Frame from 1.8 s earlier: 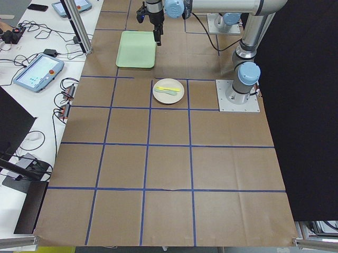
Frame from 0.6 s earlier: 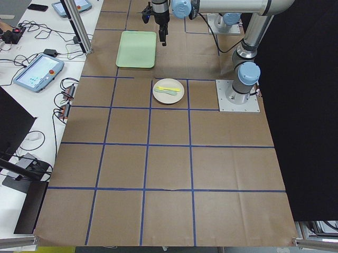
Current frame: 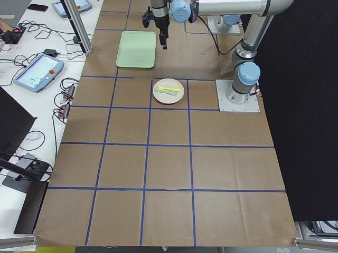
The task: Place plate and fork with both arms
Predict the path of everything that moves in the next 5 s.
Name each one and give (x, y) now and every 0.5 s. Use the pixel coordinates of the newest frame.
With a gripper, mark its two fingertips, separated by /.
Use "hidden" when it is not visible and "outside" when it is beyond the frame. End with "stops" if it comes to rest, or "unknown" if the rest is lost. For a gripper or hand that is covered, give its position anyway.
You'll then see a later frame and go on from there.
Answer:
round white plate: (168, 91) (168, 91) (168, 91) (168, 91) (168, 91) (168, 91) (167, 90) (163, 87) (160, 85) hidden hidden
yellow plastic fork: (168, 89) (168, 89) (168, 89) (168, 89) (168, 89) (168, 89) (167, 87) (164, 85) (161, 83) hidden hidden
robot's left gripper: (166, 49)/(167, 39) (163, 62)/(165, 51) (163, 85)/(164, 73) (166, 101)/(167, 89) (166, 109)/(167, 97) (166, 109)/(167, 98) (167, 106)/(167, 101) (167, 103)/(167, 103) (161, 97)/(161, 96) (151, 81)/(151, 80) (142, 64)/(142, 63)

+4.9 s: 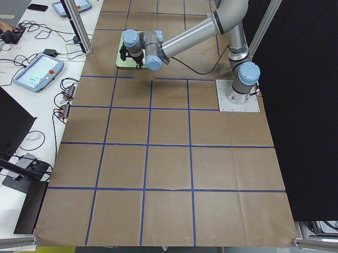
robot's left gripper: (142, 65)/(142, 65) (139, 57)/(139, 56) (134, 57)/(134, 57) (133, 55)/(133, 55) (135, 57)/(135, 56) (133, 58)/(133, 57) (131, 60)/(133, 52) (135, 50)/(139, 39) (148, 33)/(152, 21) (160, 39)/(163, 28) (168, 48)/(170, 37)

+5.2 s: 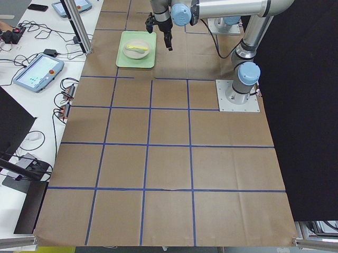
robot's left gripper: (171, 50)/(171, 39) (172, 51)/(171, 40) (169, 50)/(167, 39) (165, 52)/(164, 41) stops
robot's right gripper: outside outside (137, 13)/(139, 5) (130, 27)/(133, 19) (132, 37)/(133, 31) (134, 44)/(135, 39) (135, 47)/(136, 43) (135, 48)/(136, 43) stops

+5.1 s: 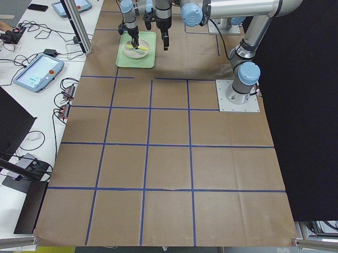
yellow plastic fork: (137, 47) (137, 45) (136, 42) (135, 34) (136, 32) (138, 33) stops
robot's right gripper: (137, 49)/(138, 45) (137, 48)/(137, 46) (136, 43)/(136, 41) (136, 35)/(136, 34) (137, 32)/(138, 31) (139, 36)/(139, 35) (136, 35)/(138, 28) (141, 19)/(142, 11) outside outside outside

